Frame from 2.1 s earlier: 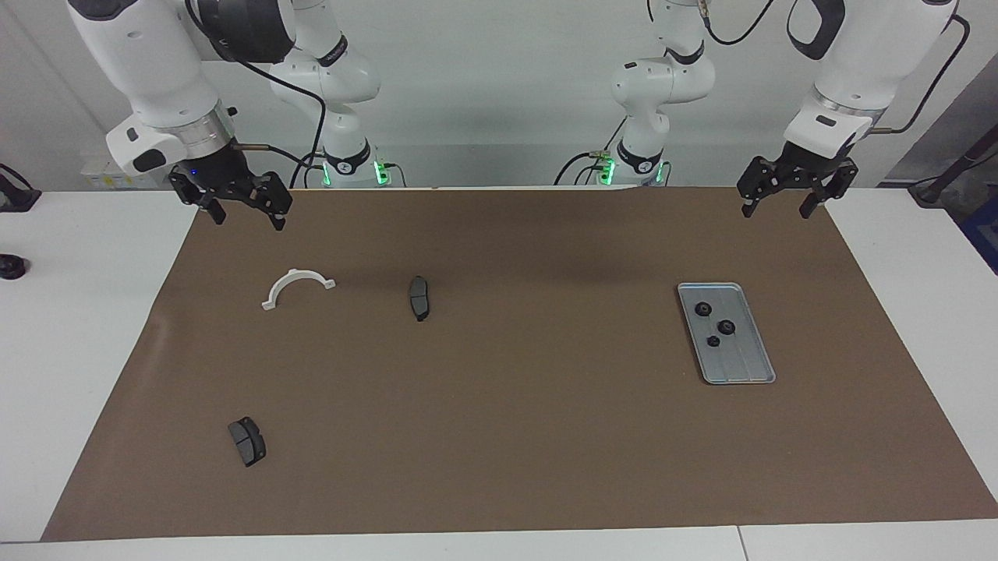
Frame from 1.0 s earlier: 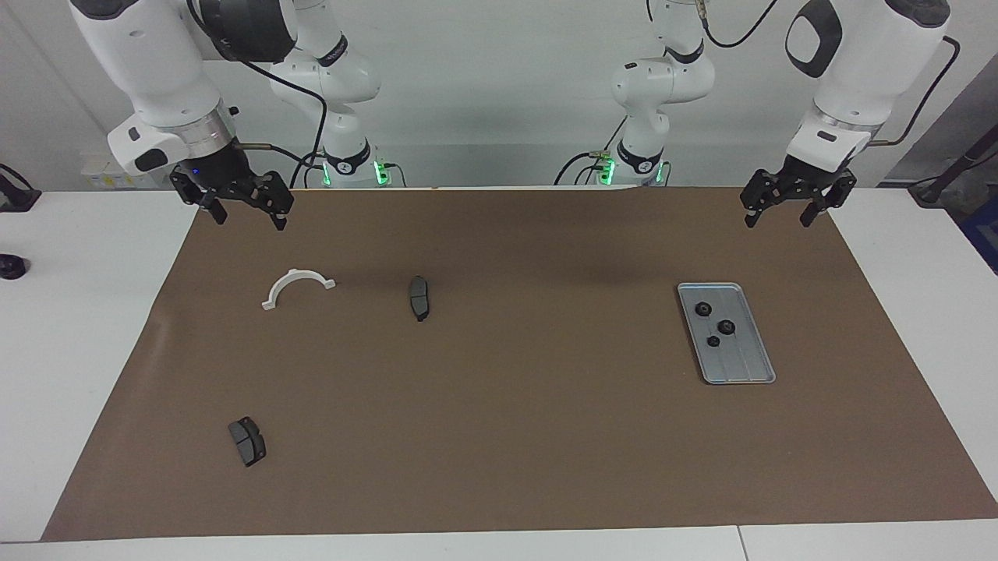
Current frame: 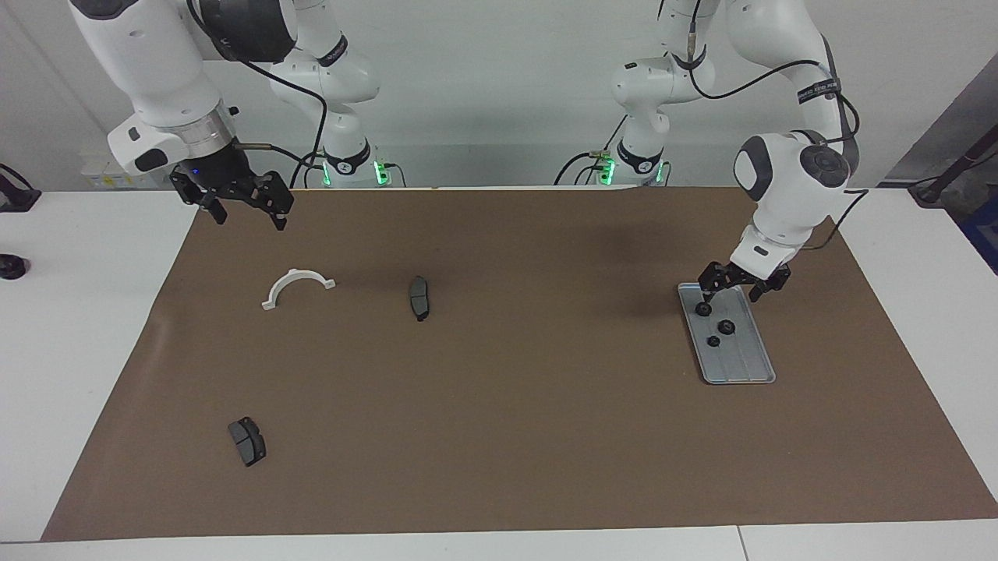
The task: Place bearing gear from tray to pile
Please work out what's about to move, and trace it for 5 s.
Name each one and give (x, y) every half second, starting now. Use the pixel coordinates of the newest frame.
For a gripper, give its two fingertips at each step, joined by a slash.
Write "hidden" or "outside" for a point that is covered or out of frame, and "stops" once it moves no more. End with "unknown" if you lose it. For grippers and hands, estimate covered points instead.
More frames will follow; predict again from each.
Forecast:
black bearing gear: (703, 309) (703, 309) (703, 309) (703, 309) (703, 310) (705, 322) (619, 322) (544, 318) stops
robot's left gripper: (709, 300)/(751, 299) (695, 304)/(734, 304) (694, 311)/(725, 310) (695, 315)/(718, 315) (698, 315)/(713, 315) (704, 327)/(719, 327) (612, 329)/(628, 329) (534, 322)/(549, 324) (525, 326)/(554, 330) (597, 349)/(640, 348) (693, 359)/(731, 353)
robot's right gripper: (224, 220)/(279, 226) (224, 220)/(279, 226) (224, 220)/(279, 226) (224, 220)/(279, 226) (224, 220)/(279, 226) (224, 220)/(279, 226) (224, 220)/(279, 226) (223, 220)/(278, 226) (218, 220)/(273, 227) (254, 228)/(311, 230) (372, 264)/(424, 266)

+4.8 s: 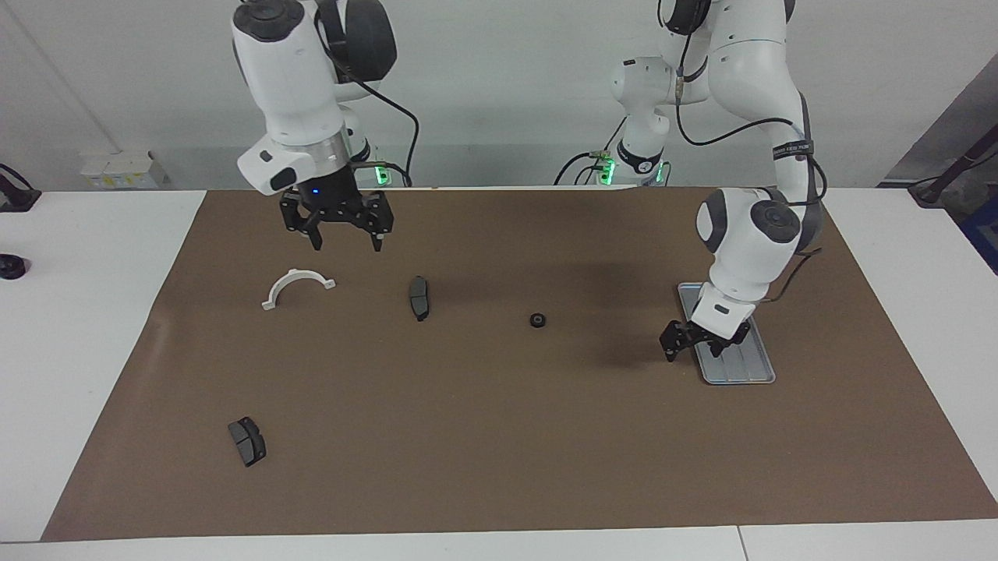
black bearing gear: (536, 319) (536, 319) (536, 319) (536, 319) (536, 319) (536, 319) (535, 324) (477, 343) (395, 350) (317, 359) (287, 360)
small black bearing gear: hidden (713, 341) (713, 341) (713, 341) (713, 341) (707, 347) (638, 343) (582, 331) (553, 326) (536, 323) (536, 323)
robot's left gripper: (671, 359)/(713, 354) (706, 354)/(739, 349) (707, 347)/(729, 344) (708, 343)/(721, 341) (714, 344)/(723, 343) (706, 350)/(716, 348) (637, 345)/(647, 344) (573, 332)/(583, 330) (526, 318)/(541, 318) (550, 333)/(589, 329) (684, 354)/(721, 346)
robot's right gripper: (322, 247)/(377, 249) (435, 293)/(484, 295) (496, 310)/(540, 312) (515, 322)/(557, 322) (527, 321)/(558, 319) (526, 322)/(552, 321) (529, 327)/(544, 327) (459, 350)/(476, 351) (371, 356)/(388, 357) (306, 362)/(322, 361) (274, 363)/(295, 361)

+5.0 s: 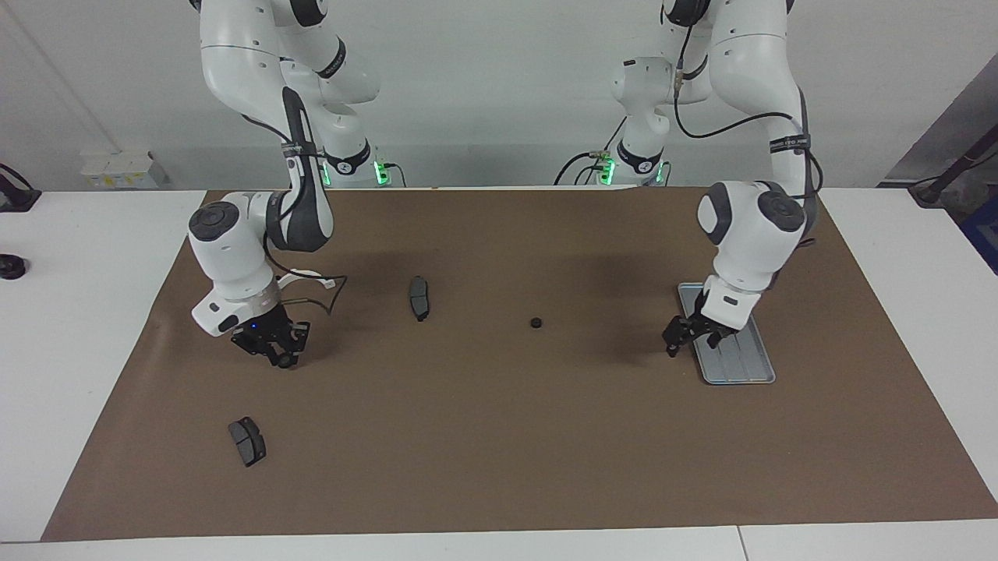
small black bearing gear: (536, 323) (536, 323) (536, 323) (536, 323) (536, 323) (536, 323) (536, 323) (534, 324) (483, 351) (401, 353) (352, 350)
black bearing gear: hidden hidden (725, 327) (725, 327) (725, 327) (725, 327) (725, 327) (725, 328) (723, 336) (630, 331) (556, 321)
robot's left gripper: (675, 354)/(712, 346) (709, 342)/(740, 336) (715, 333)/(742, 329) (711, 328)/(734, 324) (717, 326)/(734, 324) (725, 332)/(743, 328) (724, 335)/(742, 332) (726, 335)/(739, 333) (728, 341)/(742, 339) (623, 343)/(638, 341) (540, 322)/(555, 321)
robot's right gripper: (276, 363)/(294, 361) (295, 353)/(342, 350) (401, 329)/(446, 326) (486, 316)/(529, 312) (523, 329)/(563, 325) (529, 321)/(558, 320) (525, 327)/(549, 327) (531, 327)/(543, 327) (500, 350)/(511, 350) (386, 358)/(398, 359) (336, 355)/(347, 355)

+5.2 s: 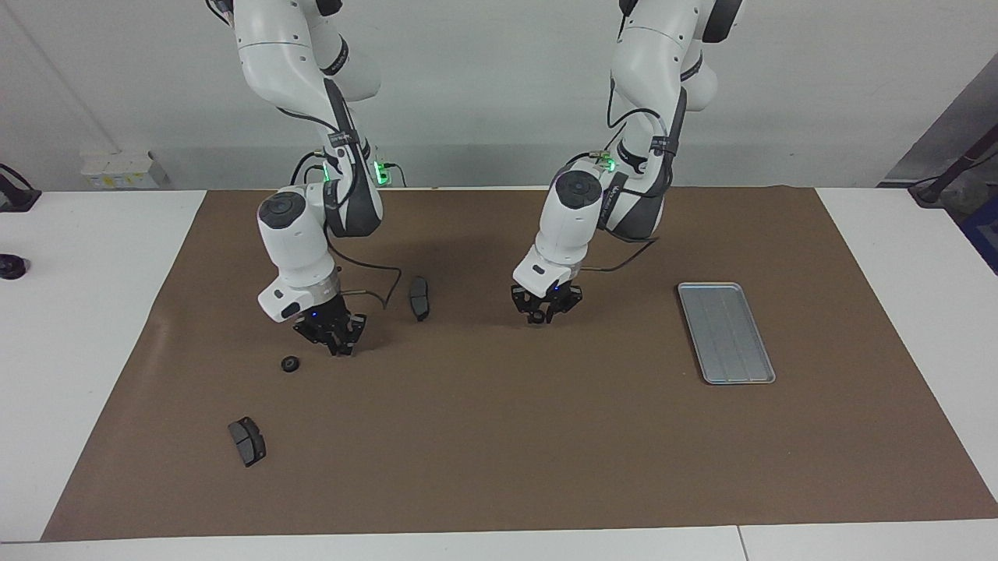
black bearing gear: (538, 318) (534, 323) (533, 324) (533, 324) (533, 324) (533, 324) (534, 324) (536, 325) (500, 348) (422, 383) (356, 409)
robot's left gripper: (530, 322)/(546, 322) (546, 336)/(585, 335) (657, 320)/(700, 315) (740, 254)/(786, 249) (742, 238)/(792, 234) stops
robot's right gripper: (336, 353)/(348, 353) (321, 347)/(364, 346) (375, 331)/(421, 328) (457, 317)/(503, 315) (509, 323)/(552, 322) (515, 332)/(557, 330) (523, 329)/(554, 327) (530, 331)/(546, 330) (490, 356)/(506, 356) (418, 390)/(436, 388) (342, 416)/(360, 413)

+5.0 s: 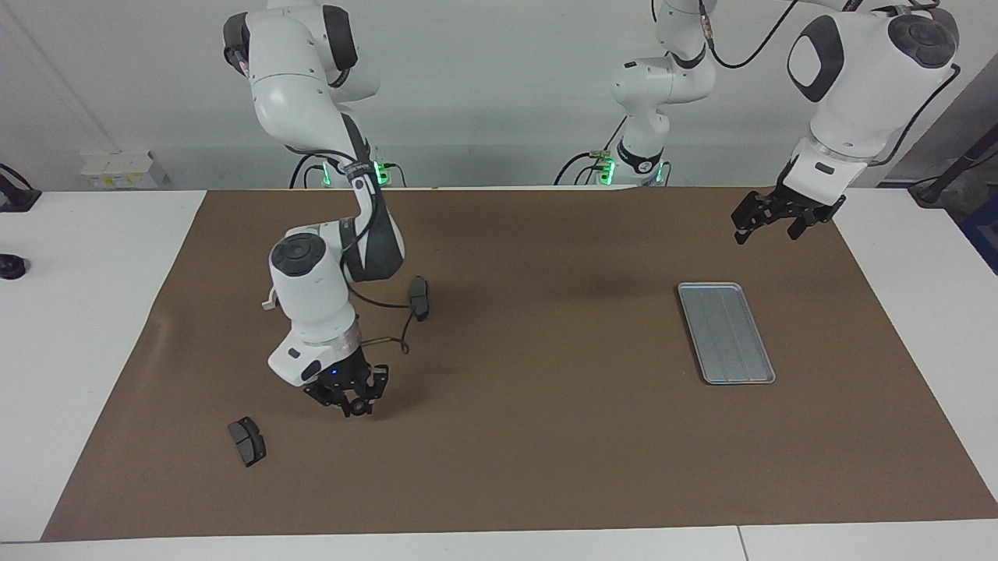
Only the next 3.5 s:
black bearing gear: (359, 407) (326, 431) (333, 451) stops
robot's right gripper: (347, 414)/(366, 411) (315, 437)/(334, 435) (315, 450)/(341, 446) (299, 430)/(351, 422) (280, 337)/(334, 332) (236, 255)/(292, 252) (232, 211)/(289, 209) (229, 207)/(286, 207)

